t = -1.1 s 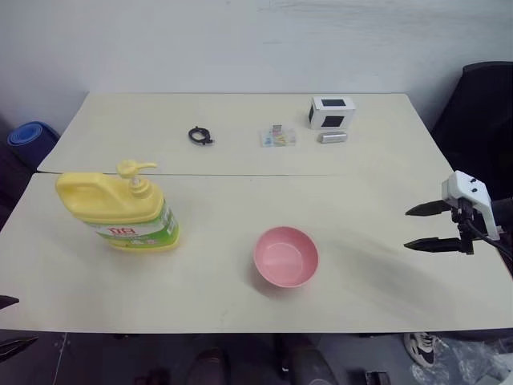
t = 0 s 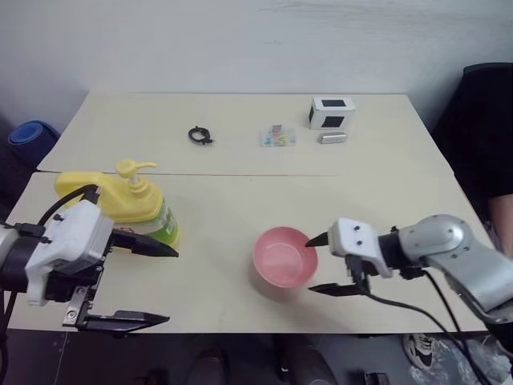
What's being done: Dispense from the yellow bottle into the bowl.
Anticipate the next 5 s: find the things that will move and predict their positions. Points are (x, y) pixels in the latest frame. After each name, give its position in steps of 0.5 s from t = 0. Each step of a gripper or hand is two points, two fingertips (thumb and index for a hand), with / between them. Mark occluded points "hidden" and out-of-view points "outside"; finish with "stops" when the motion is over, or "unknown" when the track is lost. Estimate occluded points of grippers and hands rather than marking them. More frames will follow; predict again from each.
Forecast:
pink bowl: (285, 257) (285, 255) (285, 253) (270, 232) (230, 182) (187, 174) (166, 172) (165, 169) (163, 166) (162, 169) (177, 175)
yellow bottle pump head: (133, 168) (133, 168) (133, 168) (131, 168) (127, 168) (122, 169) (118, 170) (118, 171) (117, 173) (119, 179) (118, 179)
left gripper: (179, 255)/(170, 318) (187, 244)/(181, 303) (192, 238)/(186, 296) (168, 198)/(169, 246) (106, 107)/(123, 136) (102, 135)/(109, 145) (109, 154)/(110, 157) (116, 155)/(117, 159) (123, 157)/(124, 160) (127, 164)/(128, 167) (107, 133)/(116, 147)
right gripper: (305, 245)/(308, 289) (292, 257)/(292, 284) (283, 270)/(282, 282) (269, 255)/(267, 263) (242, 204)/(240, 214) (207, 196)/(208, 207) (190, 194)/(193, 205) (188, 191)/(191, 202) (186, 187)/(190, 199) (185, 190)/(188, 202) (198, 196)/(201, 207)
human hand: outside outside (507, 273)/(511, 276) (506, 272)/(511, 275) (502, 268)/(509, 270) (497, 265)/(504, 268) (492, 261)/(499, 265) stops

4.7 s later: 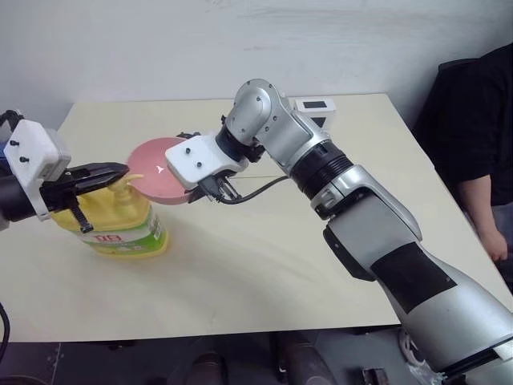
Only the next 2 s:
pink bowl: (163, 171) (187, 178) (224, 199) (258, 226) (261, 230)
yellow bottle pump head: (120, 182) (116, 177) (110, 173) (107, 172) (113, 172)
left gripper: (128, 167)/(129, 170) (93, 110)/(106, 132) (95, 153)/(110, 196) (119, 262)/(127, 319) (83, 253)/(95, 305)
right gripper: (184, 192)/(188, 203) (208, 199)/(210, 209) (239, 221)/(240, 229) (272, 237)/(279, 255) (308, 201)/(319, 240)

